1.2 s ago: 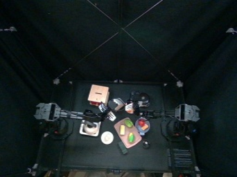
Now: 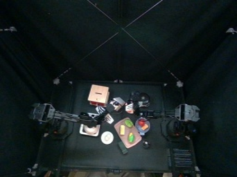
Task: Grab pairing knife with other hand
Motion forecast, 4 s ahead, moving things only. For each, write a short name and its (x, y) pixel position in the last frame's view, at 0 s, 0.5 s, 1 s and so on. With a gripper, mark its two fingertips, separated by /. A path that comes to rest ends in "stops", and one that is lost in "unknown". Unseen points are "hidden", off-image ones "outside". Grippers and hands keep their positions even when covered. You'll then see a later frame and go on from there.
paring knife: (115, 105) (111, 108) (106, 115) (108, 122) (109, 127) (110, 130) stops
robot's left gripper: (111, 109)/(114, 112) (106, 110)/(109, 114) (102, 116)/(104, 120) (105, 122)/(105, 127) (104, 126)/(104, 131) (104, 128)/(103, 133) stops
robot's right gripper: (126, 101)/(127, 101) (126, 101)/(127, 101) (126, 101)/(127, 101) (125, 104)/(127, 103) (127, 120)/(128, 119) (124, 133)/(124, 130) (121, 136)/(122, 128) (117, 135)/(118, 127) (115, 133)/(116, 127)

